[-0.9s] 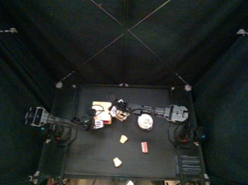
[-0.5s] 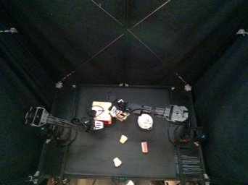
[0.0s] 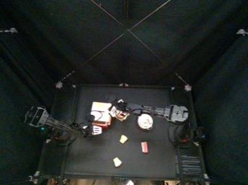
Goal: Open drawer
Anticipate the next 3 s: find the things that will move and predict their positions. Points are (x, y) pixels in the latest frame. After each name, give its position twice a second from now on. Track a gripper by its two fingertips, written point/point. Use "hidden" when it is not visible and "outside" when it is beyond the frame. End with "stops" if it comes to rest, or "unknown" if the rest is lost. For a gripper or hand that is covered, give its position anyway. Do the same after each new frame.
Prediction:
wooden drawer with red front: (101, 120) (101, 122) (100, 125) (100, 127) stops
robot's left gripper: (98, 128)/(103, 129) (97, 133)/(102, 133) (97, 135)/(102, 136) (97, 137)/(102, 137) (97, 137)/(102, 138) (97, 137)/(104, 139) (96, 139)/(102, 140)

